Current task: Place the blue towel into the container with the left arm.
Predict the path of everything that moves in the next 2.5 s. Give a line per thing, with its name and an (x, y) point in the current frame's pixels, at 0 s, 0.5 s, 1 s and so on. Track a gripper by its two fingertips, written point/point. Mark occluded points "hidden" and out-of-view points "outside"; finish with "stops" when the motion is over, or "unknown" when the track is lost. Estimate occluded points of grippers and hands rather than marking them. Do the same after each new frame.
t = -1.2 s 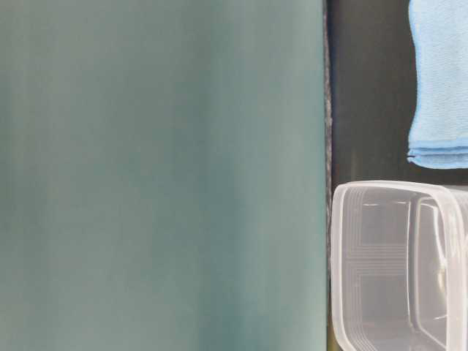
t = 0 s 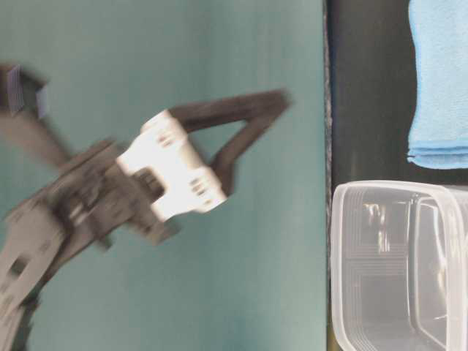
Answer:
blue towel: (442, 82) (442, 82) (445, 82) (427, 129) (402, 191) (377, 252)
black robot gripper: (287, 95)/(288, 102) (437, 49)/(437, 75) (467, 54)/(467, 66) (436, 115)/(436, 123) (394, 191)/(395, 200) (352, 266)/(354, 276)

